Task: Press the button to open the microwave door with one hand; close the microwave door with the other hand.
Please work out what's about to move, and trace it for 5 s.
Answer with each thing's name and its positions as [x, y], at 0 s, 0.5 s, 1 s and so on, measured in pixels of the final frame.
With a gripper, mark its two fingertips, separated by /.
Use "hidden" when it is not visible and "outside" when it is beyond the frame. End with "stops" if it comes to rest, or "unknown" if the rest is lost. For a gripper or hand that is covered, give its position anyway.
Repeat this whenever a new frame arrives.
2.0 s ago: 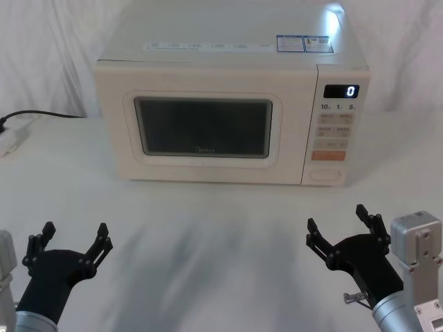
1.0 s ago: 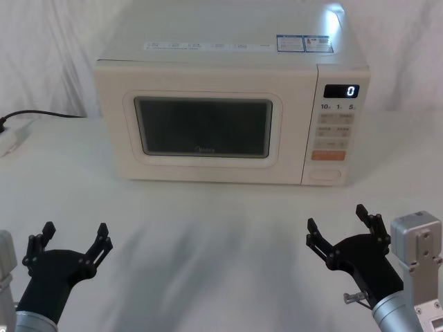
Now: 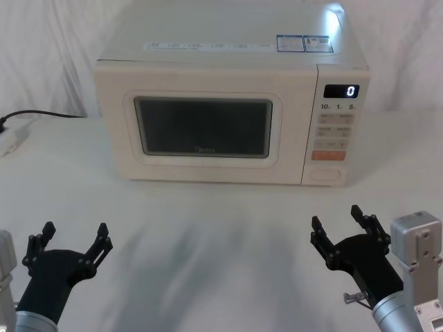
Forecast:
robot's right gripper: [313, 213]/[352, 204] [325, 211]/[341, 207] [334, 212]/[335, 211] [335, 208]/[337, 208] [329, 196]/[330, 196] [335, 185]/[336, 185] [333, 183]/[335, 183] [325, 179]/[326, 179] [321, 176]/[322, 176] [318, 171]/[319, 171] [321, 170]/[322, 170]

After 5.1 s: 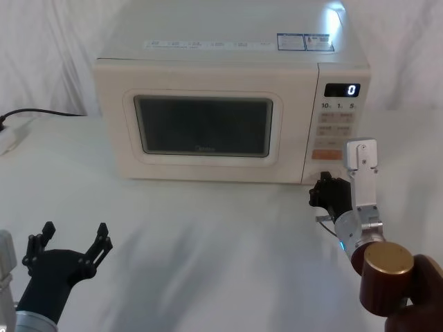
cream microwave door with window: [208, 124] [208, 124] [208, 124] [208, 126] [207, 131] [206, 135] [191, 148] [166, 166] [141, 184] [136, 188] [136, 188]
robot's right gripper: [322, 170]/[323, 170] [323, 171]/[324, 171] [322, 169]/[324, 169] [321, 169]/[322, 169] [323, 167]/[324, 167] [323, 165]/[324, 165] [322, 163]/[324, 163] [321, 162]/[322, 162] [318, 171]/[320, 171] [329, 177]/[330, 177] [357, 184]/[369, 184]

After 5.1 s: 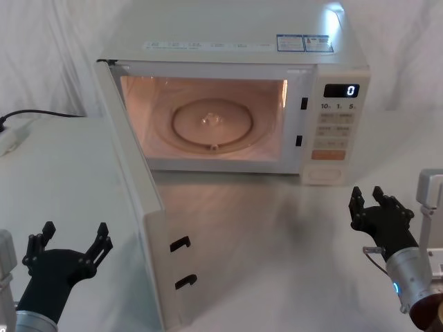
robot's left gripper: [49, 222]/[99, 223] [49, 222]/[99, 223] [49, 222]/[99, 223] [49, 222]/[99, 223] [49, 222]/[99, 223] [49, 222]/[99, 223] [49, 222]/[99, 223] [49, 222]/[99, 223] [53, 222]/[95, 222] [65, 222]/[83, 223] [72, 225]/[73, 225]
robot's right gripper: [357, 185]/[374, 185] [365, 187]/[403, 189] [374, 190]/[420, 193] stops

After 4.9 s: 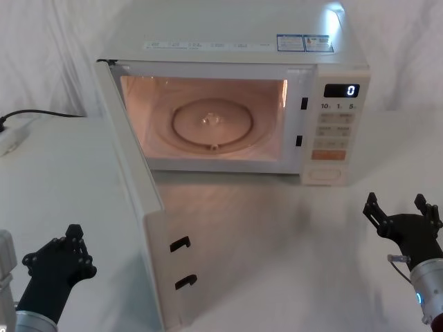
cream microwave door with window: [136, 188] [136, 188] [136, 188] [136, 188] [145, 185] [162, 175] [180, 161] [198, 147] [205, 137] [208, 131] [209, 127]
robot's left gripper: [72, 225]/[73, 225] [72, 225]/[73, 225] [66, 213]/[68, 212] [87, 183]/[88, 183] [120, 159]/[121, 159] [155, 148]/[156, 148] [176, 126]/[178, 126] [196, 108]/[198, 108] [206, 94]/[207, 94] [207, 90]/[208, 90] [204, 84]/[206, 84]

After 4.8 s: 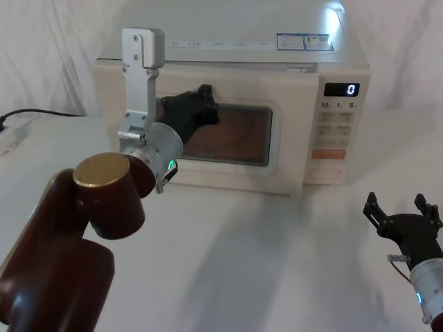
robot's left gripper: [205, 86]/[207, 87] [205, 85]/[206, 86] [206, 85]/[207, 85] [204, 84]/[206, 84] [204, 83]/[205, 83] [206, 85]/[207, 85] [199, 90]/[200, 90] [170, 108]/[172, 108] [142, 133]/[143, 133] [123, 176]/[125, 177] [107, 199]/[109, 199]

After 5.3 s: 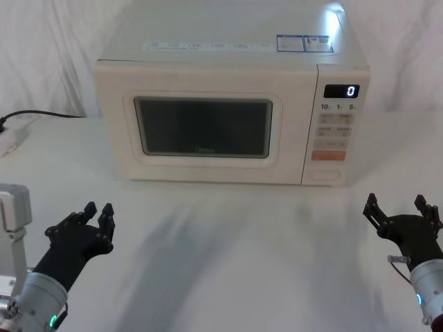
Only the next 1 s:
robot's left gripper: [93, 203]/[105, 203] [79, 208]/[112, 209] [74, 208]/[118, 209]

